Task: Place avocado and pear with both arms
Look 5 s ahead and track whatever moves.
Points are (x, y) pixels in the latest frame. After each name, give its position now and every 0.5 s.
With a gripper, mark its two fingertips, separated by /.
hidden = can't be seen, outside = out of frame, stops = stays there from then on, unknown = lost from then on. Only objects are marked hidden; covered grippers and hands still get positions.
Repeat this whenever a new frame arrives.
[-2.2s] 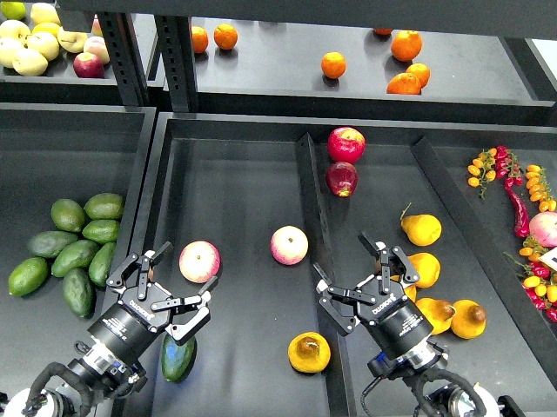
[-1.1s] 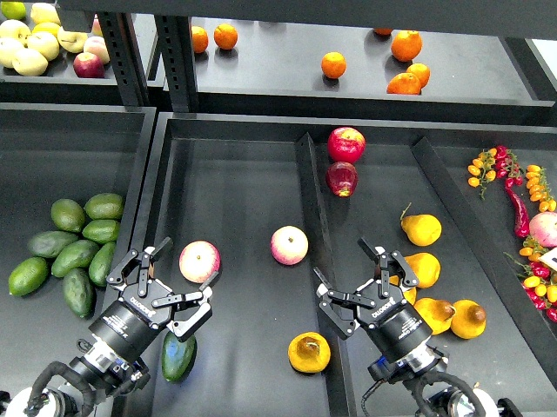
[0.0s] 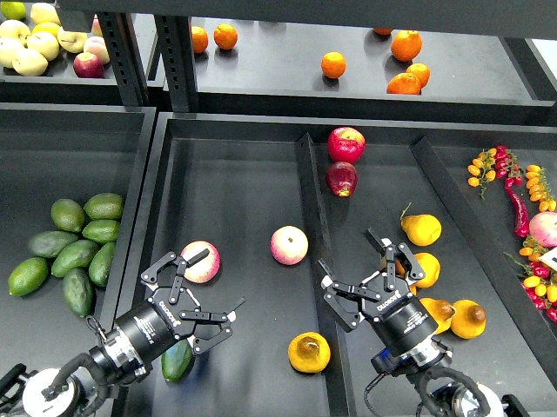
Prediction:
green avocado: (178, 354) (178, 354) (178, 354) (178, 354) (178, 354) (178, 354) (178, 354) (182, 354) (187, 355) (195, 352) (203, 318)
robot's left gripper: (212, 258)/(245, 301) (218, 250)/(222, 302) (231, 248)/(201, 284) (205, 292)/(161, 301) (213, 325)/(168, 325) (206, 326)/(162, 322) (204, 331)/(160, 327) (201, 344)/(159, 340) (203, 349)/(170, 347) (194, 351)/(181, 351) (213, 297)/(202, 301)
robot's right gripper: (361, 239)/(319, 264) (380, 233)/(337, 255) (396, 213)/(353, 232) (390, 203)/(348, 221) (392, 203)/(350, 221) (393, 205)/(351, 222) (392, 207)/(350, 224) (392, 208)/(350, 225) stops

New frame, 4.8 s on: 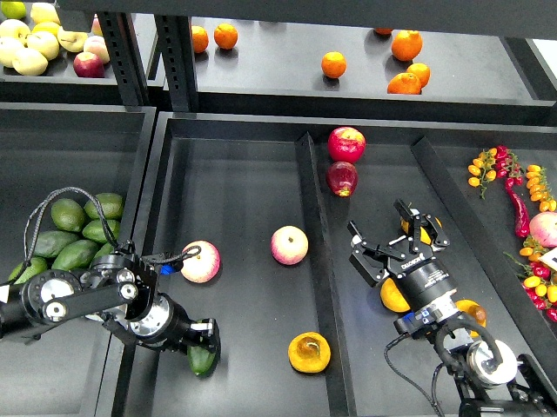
green avocado: (203, 348) (203, 261) (98, 231) (89, 268) (87, 282) (89, 288) (90, 311) stops
robot's left gripper: (206, 336)/(193, 338) (185, 232)/(174, 239) (89, 231)/(76, 240) (86, 269)/(71, 280) (95, 272)/(75, 288) (104, 254)/(65, 283) (115, 194)/(87, 231) (123, 101)/(144, 152) (106, 162)/(151, 191) (75, 205)/(125, 223) (90, 233)/(137, 249)
robot's right gripper: (392, 211)/(351, 228) (392, 211)/(351, 229) (388, 214)/(346, 232) (388, 217)/(347, 234) (388, 218)/(347, 236) (388, 218)/(347, 236) (388, 218)/(347, 236) (379, 227)/(339, 246) (342, 238)/(304, 263) (347, 227)/(317, 268) (345, 281)/(337, 332)

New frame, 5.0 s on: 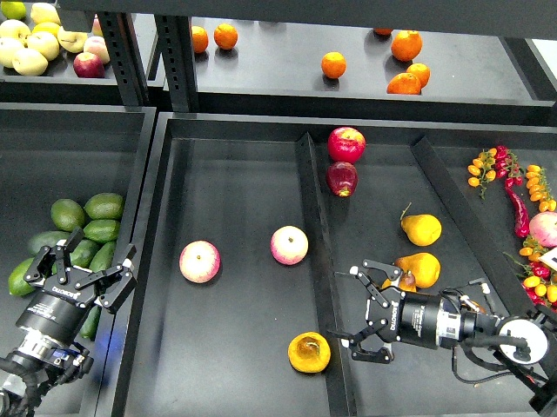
yellow pear: (309, 352) (309, 352) (309, 352) (309, 354) (308, 356) (307, 343) (325, 307) (390, 336) (395, 351) stops
robot's left gripper: (90, 233)/(137, 249) (91, 240)/(137, 255) (92, 243)/(139, 258) (95, 243)/(141, 259) (98, 244)/(143, 260) (100, 244)/(146, 261) (103, 246)/(148, 263) stops
robot's right gripper: (344, 278)/(336, 329) (329, 320)/(328, 370) (316, 329)/(314, 370) (312, 339)/(308, 367) (310, 351)/(308, 366) (306, 326)/(304, 336) (362, 288)/(359, 299) (392, 331)/(390, 344) (397, 345)/(395, 362) (402, 336)/(398, 376) (402, 304)/(397, 350)

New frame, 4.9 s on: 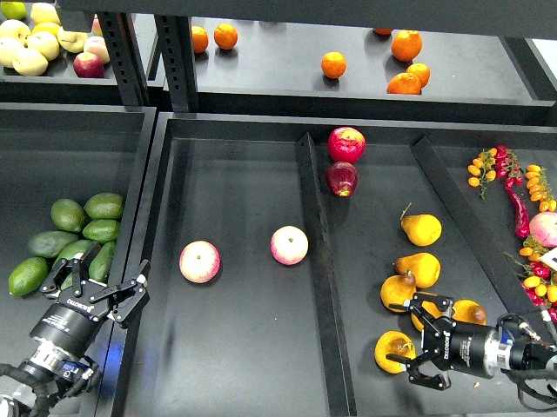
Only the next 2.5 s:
robot's left gripper: (106, 246)/(151, 264) (108, 247)/(152, 265) (116, 250)/(160, 269) (121, 257)/(164, 276) (133, 237)/(177, 259) (131, 207)/(178, 231)
robot's right gripper: (403, 311)/(398, 357) (369, 242)/(349, 286) (367, 213)/(331, 241) (327, 255)/(292, 284) (349, 226)/(308, 252) (360, 230)/(317, 255)

